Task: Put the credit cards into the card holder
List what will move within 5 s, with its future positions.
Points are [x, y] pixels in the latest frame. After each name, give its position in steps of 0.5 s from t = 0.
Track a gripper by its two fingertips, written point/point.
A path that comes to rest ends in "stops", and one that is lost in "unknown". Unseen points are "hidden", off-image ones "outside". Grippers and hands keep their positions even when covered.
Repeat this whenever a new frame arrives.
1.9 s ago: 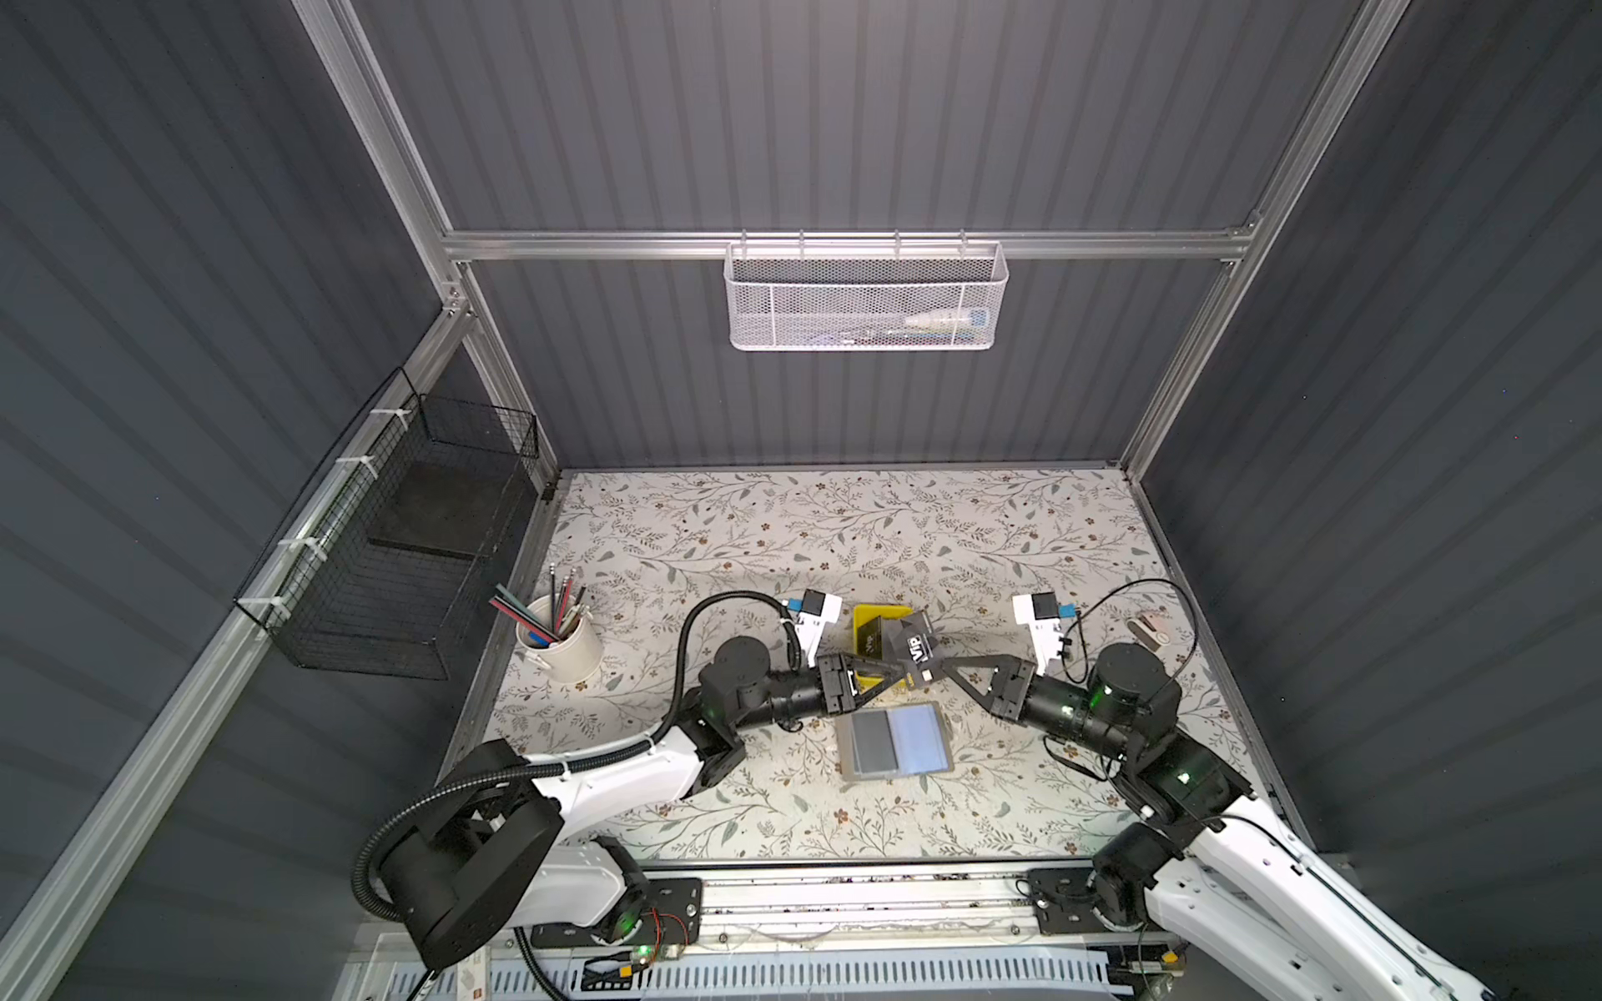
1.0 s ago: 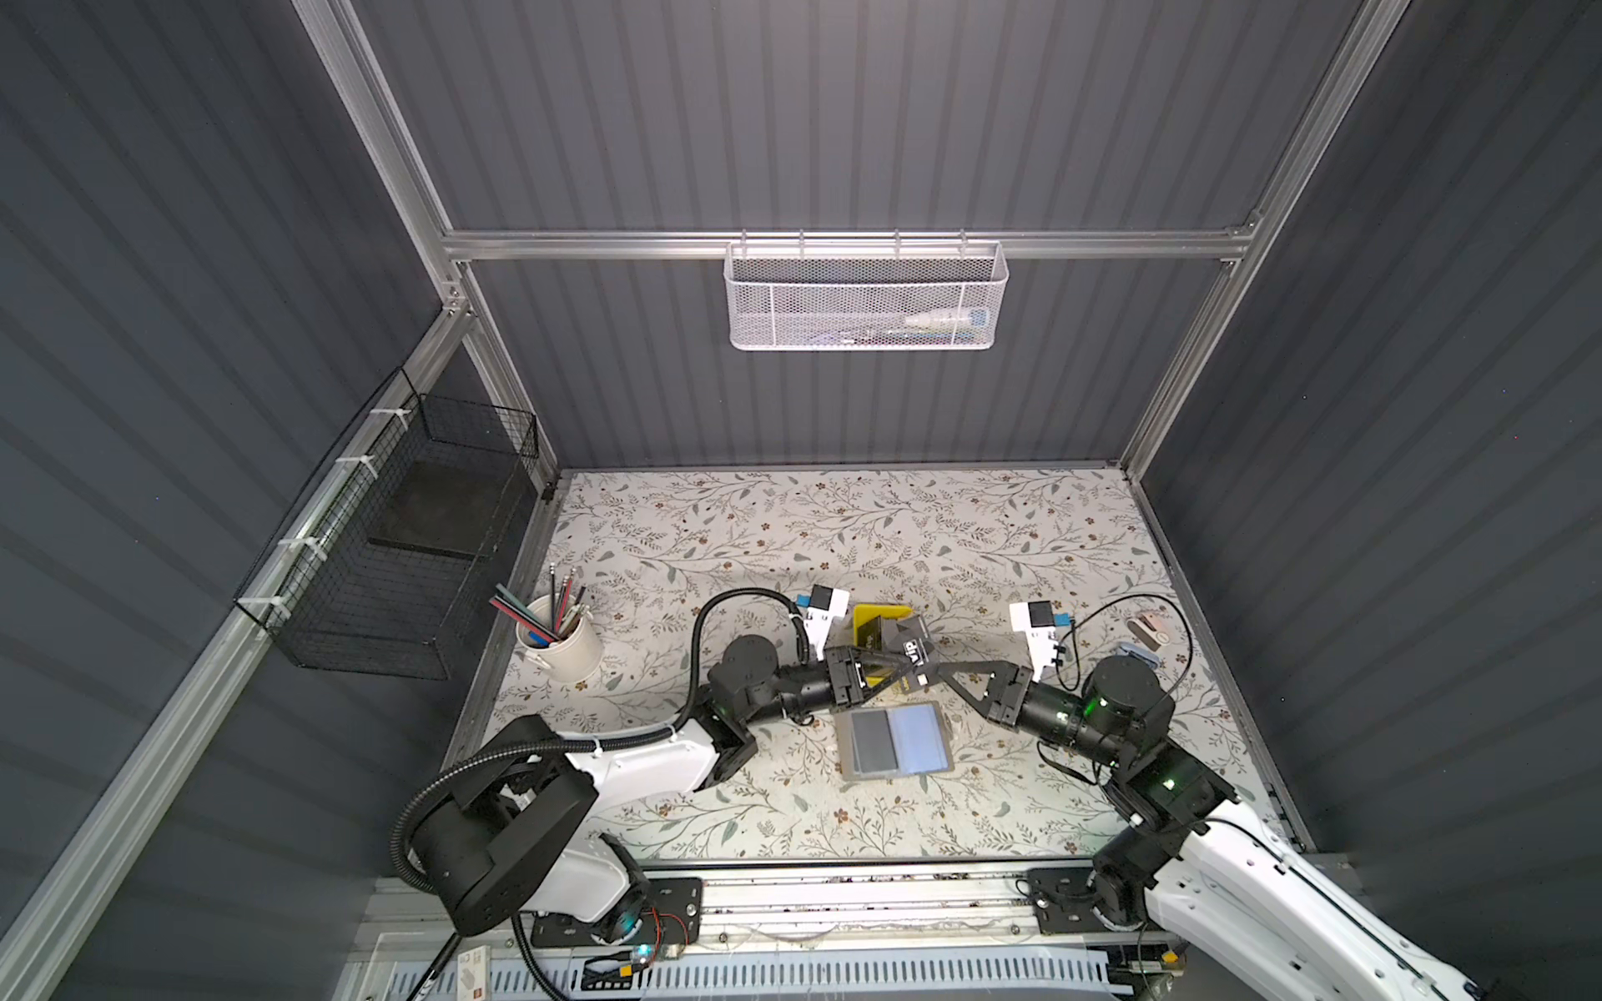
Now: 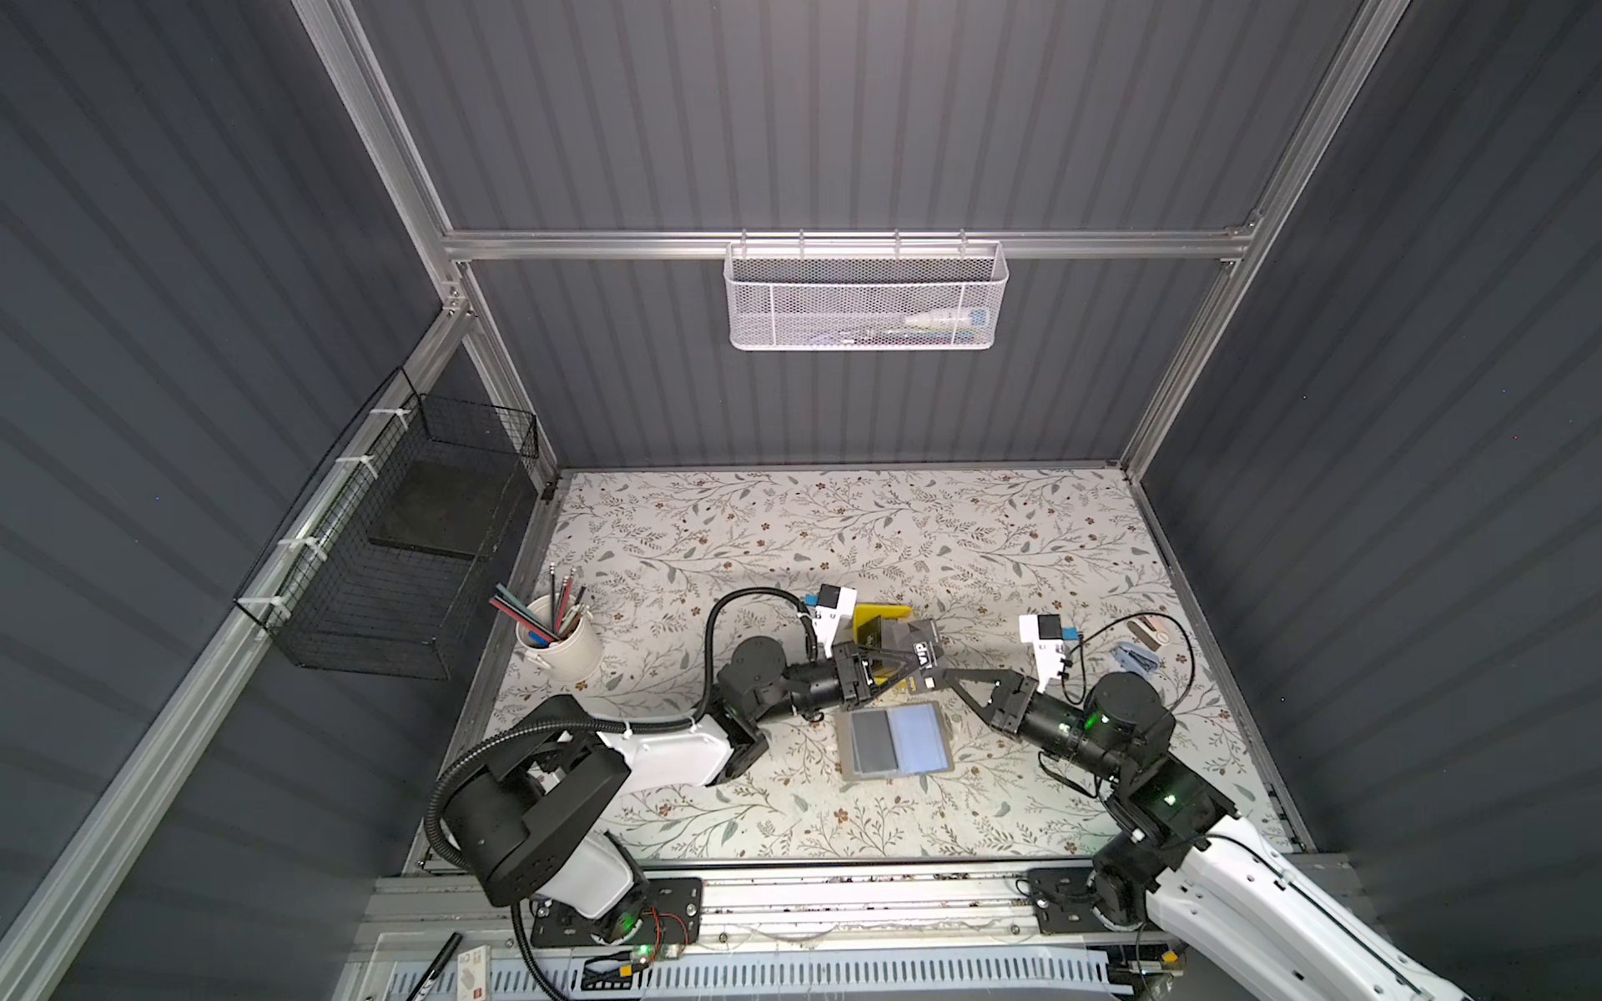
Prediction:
black VIP credit card: [914, 653] [903, 681] [878, 724] [878, 730] [877, 735] stops
robot's left gripper: [919, 663]/[919, 662] [903, 681]/[904, 681] [877, 724]/[877, 723] [877, 735]/[877, 735] [878, 739]/[878, 739] stops
robot's right gripper: [947, 677]/[948, 678] [955, 701]/[960, 703] [950, 736]/[958, 738] [934, 749]/[943, 750] [931, 759]/[939, 760] [932, 757]/[940, 758] [939, 752]/[946, 752] stops

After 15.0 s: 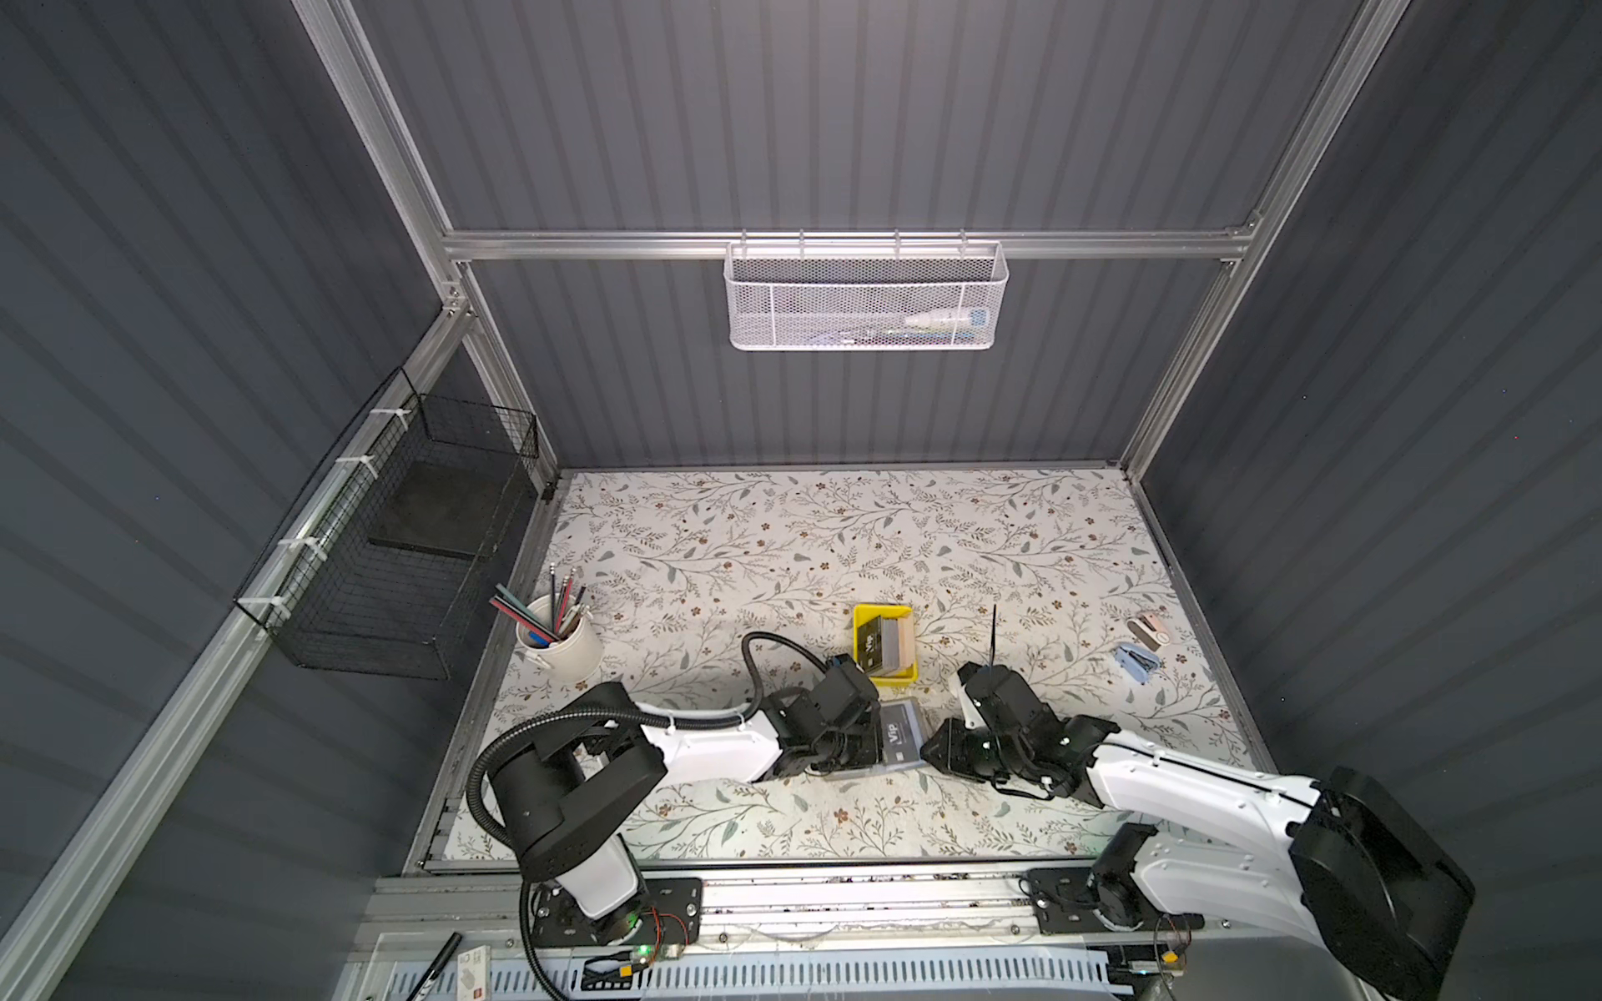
robot's left gripper: [878, 748]/[881, 748] [879, 748]/[880, 748] [877, 750]/[877, 750] [877, 751]/[877, 751] [878, 750]/[878, 750] [876, 743]/[883, 741] [843, 723]/[853, 720] [838, 720]/[848, 717] stops
robot's right gripper: [920, 749]/[929, 751] [914, 745]/[924, 747] [909, 746]/[920, 749] [905, 749]/[915, 750] [893, 745]/[902, 746] [887, 740]/[896, 741] [880, 734]/[890, 735] [862, 732]/[873, 732] [842, 734]/[853, 734] [840, 736]/[851, 735] [846, 722]/[865, 720]

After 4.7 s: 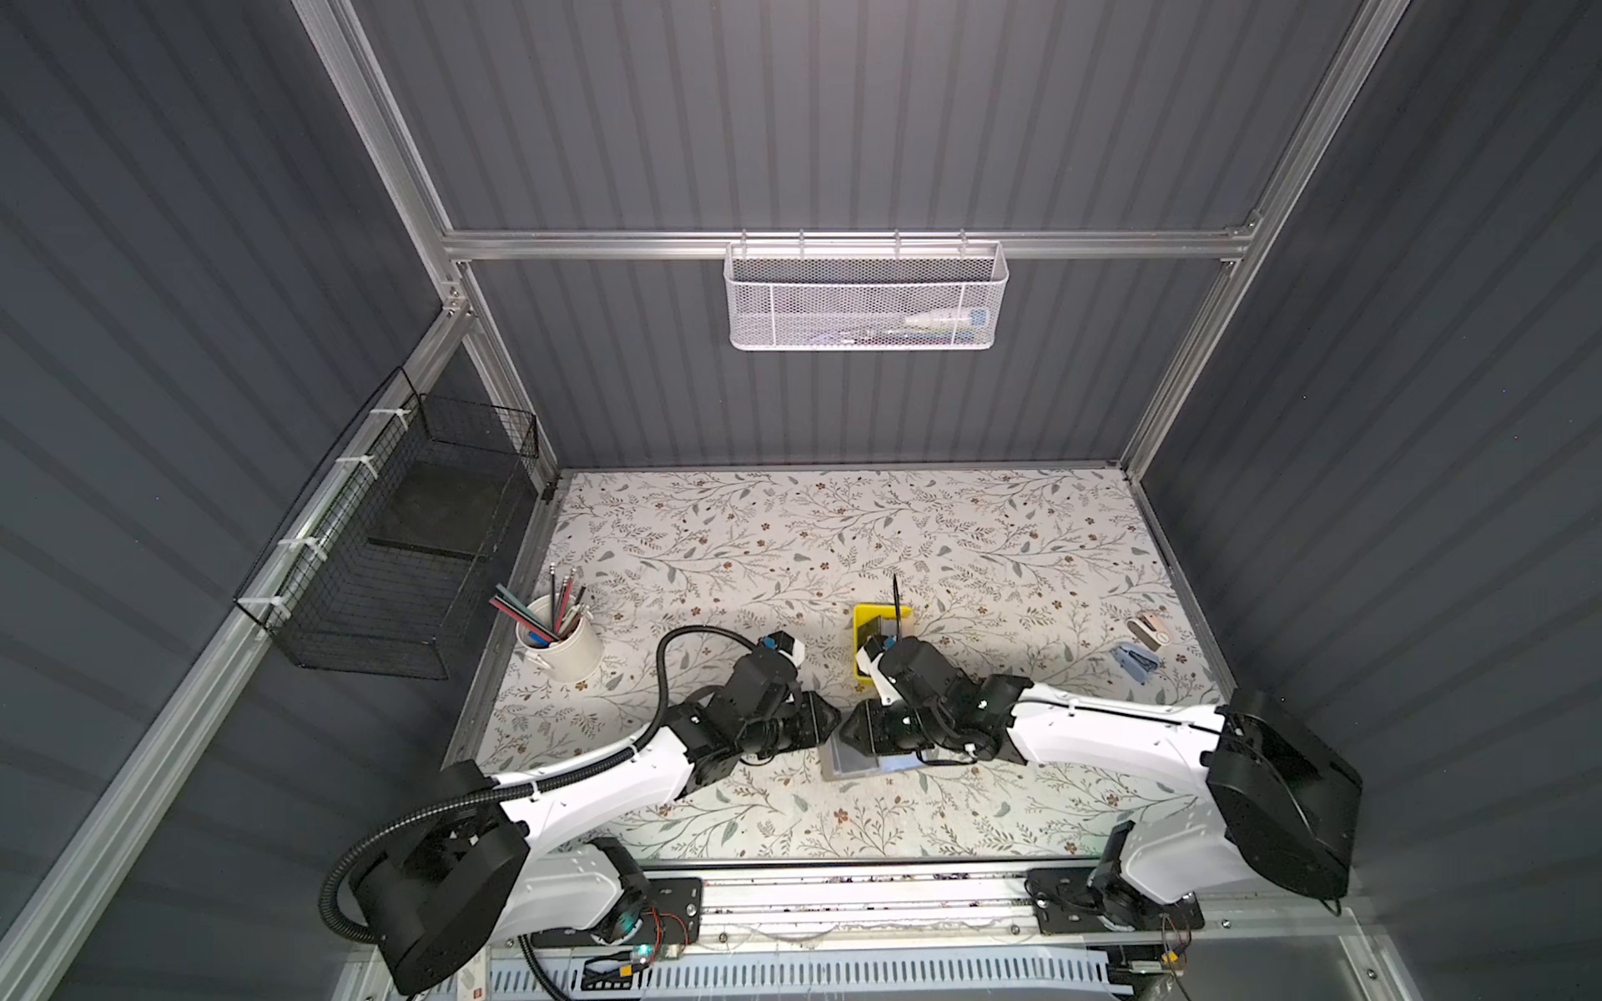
robot's left gripper: [828, 720]/[840, 717] [832, 718]/[845, 716] [842, 695]/[859, 693] [850, 677]/[872, 677] [863, 654]/[882, 654] stops
robot's right gripper: [839, 732]/[851, 731] [854, 712]/[886, 711] [887, 686]/[943, 688] [936, 644]/[989, 656] [916, 638]/[963, 647] [901, 632]/[942, 642] [891, 634]/[938, 645] [881, 629]/[930, 642] stops

